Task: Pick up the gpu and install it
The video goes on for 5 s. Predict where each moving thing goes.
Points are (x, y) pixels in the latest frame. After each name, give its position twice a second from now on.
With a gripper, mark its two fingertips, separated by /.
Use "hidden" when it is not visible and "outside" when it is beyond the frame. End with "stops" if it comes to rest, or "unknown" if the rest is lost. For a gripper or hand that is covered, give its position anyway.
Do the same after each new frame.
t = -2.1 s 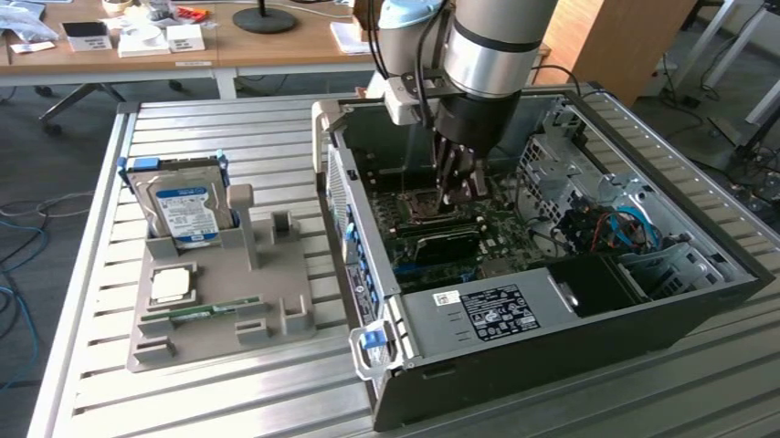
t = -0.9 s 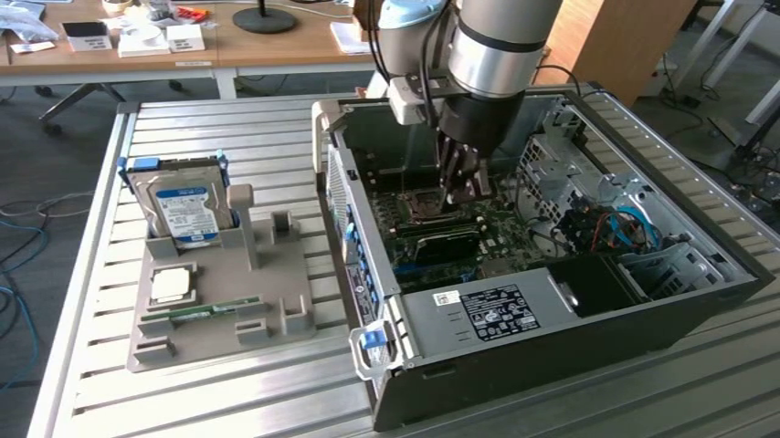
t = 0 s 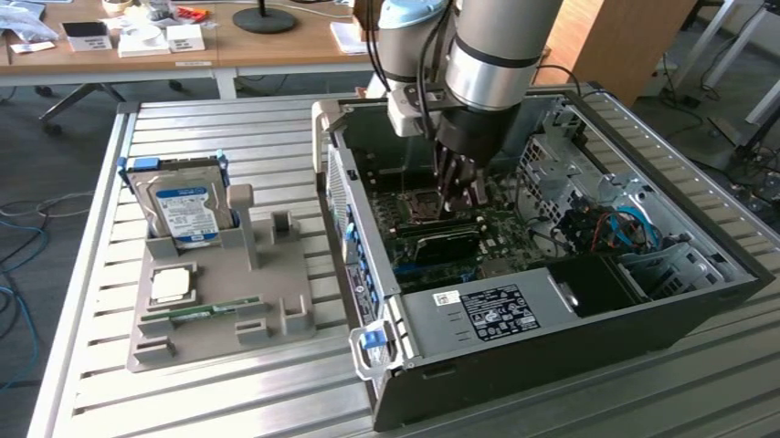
gripper: (447, 212)/(447, 213) (446, 212)/(447, 213) (446, 212)/(446, 212) (444, 216)/(445, 217) (443, 220)/(444, 221) (443, 221)/(443, 222) (443, 221)/(443, 221) (442, 223)/(442, 223) stops

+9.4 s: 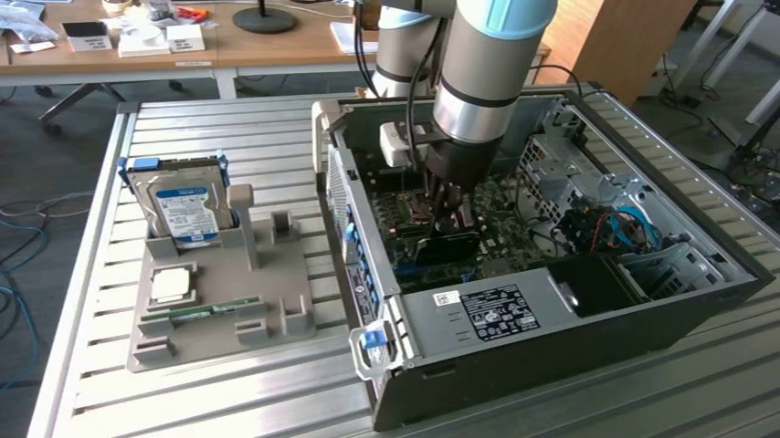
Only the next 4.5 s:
gripper: (438, 231)/(438, 231) (438, 231)/(438, 231) (438, 231)/(438, 232) (438, 231)/(438, 232) (438, 229)/(438, 230) (439, 224)/(440, 224) (441, 217)/(441, 218) (443, 210)/(443, 211) (445, 203)/(445, 203) (446, 199)/(446, 200)

